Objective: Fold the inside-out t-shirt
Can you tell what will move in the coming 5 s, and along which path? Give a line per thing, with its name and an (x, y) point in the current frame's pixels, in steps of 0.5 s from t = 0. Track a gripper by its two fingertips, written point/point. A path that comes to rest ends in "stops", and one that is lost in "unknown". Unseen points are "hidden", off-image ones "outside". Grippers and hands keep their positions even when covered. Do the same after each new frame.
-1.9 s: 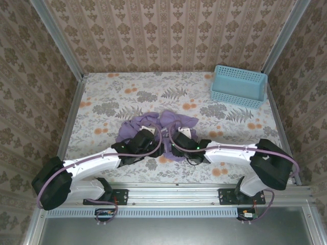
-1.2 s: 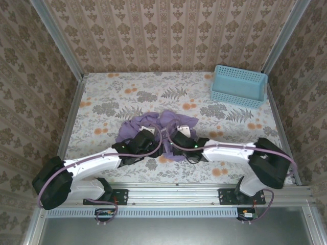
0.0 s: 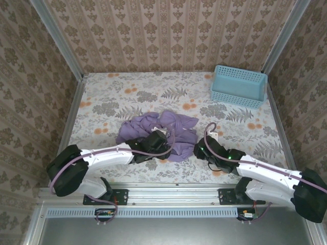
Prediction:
purple t-shirt: (159, 134) (160, 134) (161, 134) (162, 135) (164, 136) (165, 136) (165, 136) stops
robot's left gripper: (159, 147)/(168, 150) (169, 147)/(172, 149) (172, 147)/(175, 148) (168, 146)/(173, 146) (165, 147)/(172, 148) (163, 147)/(172, 148) (163, 148)/(173, 149) (164, 148)/(174, 149) (162, 147)/(173, 149) (167, 146)/(178, 151) (175, 151)/(185, 160)
robot's right gripper: (196, 147)/(200, 148) (185, 154)/(192, 153) (183, 151)/(191, 152) (196, 158)/(196, 158) (196, 158)/(196, 158) (207, 159)/(207, 159) (211, 158)/(219, 160) (207, 158)/(218, 161) (209, 162)/(211, 163) (207, 163)/(207, 163) (198, 157)/(198, 157)

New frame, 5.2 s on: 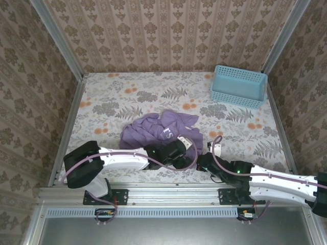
robot's left gripper: (179, 150)/(189, 160) (179, 149)/(183, 152) (175, 142)/(175, 142) (181, 142)/(181, 142) (187, 147)/(187, 147) (185, 145)/(186, 145) (186, 145)/(186, 145) (183, 144)/(187, 146) (173, 143)/(181, 147) (168, 145)/(177, 149) (165, 144)/(174, 148)
robot's right gripper: (199, 158)/(199, 158) (202, 158)/(203, 158) (206, 158)/(207, 158) (209, 151)/(209, 151) (208, 150)/(209, 150) (190, 148)/(198, 147) (188, 147)/(191, 146) (193, 143)/(193, 143) (198, 143)/(198, 143) (193, 151)/(199, 151) (188, 158)/(196, 158)

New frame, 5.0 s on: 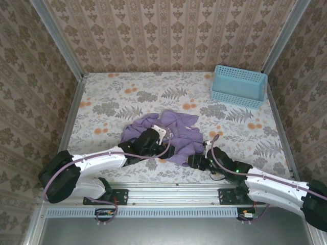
purple t-shirt: (165, 137) (163, 137) (167, 136) (171, 136) (167, 124) (167, 141) (169, 145) (170, 144) (170, 144) (162, 129) (162, 128)
robot's left gripper: (165, 144)/(174, 148) (141, 136)/(153, 137) (121, 139)/(132, 134) (138, 143)/(142, 142) (122, 98)/(122, 98) (138, 134)/(140, 135) (130, 141)/(140, 140) (138, 153)/(145, 153) (146, 153)/(146, 153) (111, 104)/(112, 104) (97, 96)/(97, 96)
robot's right gripper: (188, 158)/(196, 158) (191, 151)/(191, 151) (211, 140)/(212, 140) (211, 141)/(212, 141) (228, 110)/(228, 110) (212, 142)/(212, 142) (224, 148)/(225, 148) (224, 150)/(225, 150) (224, 146)/(225, 147) (232, 120)/(232, 121) (234, 112)/(234, 112)

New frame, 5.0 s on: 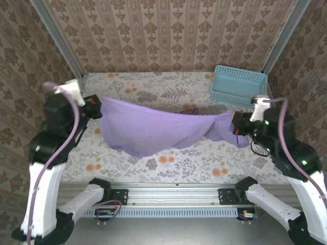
purple t-shirt: (162, 128) (163, 136) (163, 140) (163, 141) (158, 139) (158, 140) (157, 140) (157, 140) (157, 140) (159, 139) (161, 134)
robot's left gripper: (97, 96)/(97, 96) (114, 106)/(114, 106) (117, 114)/(117, 114) (116, 116)/(116, 116) (97, 120)/(98, 120) (97, 122)/(97, 122) (98, 122)/(98, 121) (98, 122)/(98, 121) (97, 122)/(98, 121) (94, 123)/(94, 123) (92, 110)/(92, 110)
robot's right gripper: (234, 112)/(235, 112) (213, 136)/(213, 137) (200, 135)/(209, 136) (214, 148)/(225, 150) (222, 147)/(230, 149) (217, 144)/(227, 147) (216, 147)/(223, 148) (216, 148)/(220, 149) (224, 147)/(224, 147) (235, 141)/(236, 141) (243, 115)/(244, 116)

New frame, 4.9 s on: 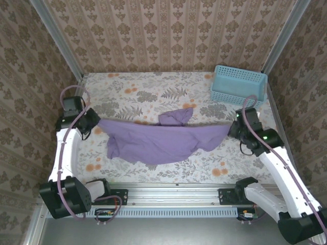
purple t-shirt: (161, 139) (160, 116) (182, 122) (175, 127) (177, 130) (171, 130) (159, 129) (159, 120) (160, 120) (160, 123) (160, 126)
robot's left gripper: (95, 120)/(95, 120) (70, 88)/(70, 88) (65, 79)/(65, 79) (73, 86)/(73, 86) (44, 106)/(44, 105) (69, 72)/(69, 72) (100, 81)/(100, 81) (106, 78)/(106, 78) (104, 80)/(104, 80) (98, 92)/(98, 92) (100, 114)/(100, 114)
robot's right gripper: (238, 129)/(238, 129) (280, 87)/(281, 88) (302, 77)/(303, 77) (278, 69)/(279, 69) outside (264, 36)/(264, 36) (207, 55)/(207, 55) (204, 58)/(204, 58) (207, 60)/(207, 60) (210, 72)/(210, 72) (215, 98)/(215, 98)

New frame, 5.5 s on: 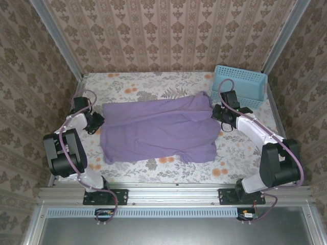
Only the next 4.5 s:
purple t-shirt: (160, 130) (160, 130) (160, 130) (157, 125) (154, 121) (152, 118) stops
robot's left gripper: (99, 125)/(101, 123) (99, 102)/(107, 95) (108, 114)/(116, 106) (103, 115)/(110, 106) (100, 108)/(106, 99) (96, 106)/(104, 96) (89, 131)/(102, 117) (93, 156)/(102, 145) (99, 154)/(103, 150) (100, 144)/(100, 143)
robot's right gripper: (217, 113)/(218, 114) (199, 89)/(208, 92) (188, 97)/(198, 100) (192, 99)/(201, 102) (187, 91)/(195, 94) (190, 88)/(198, 91) (194, 100)/(206, 102) (202, 139)/(213, 142) (199, 143)/(207, 145) (202, 136)/(202, 136)

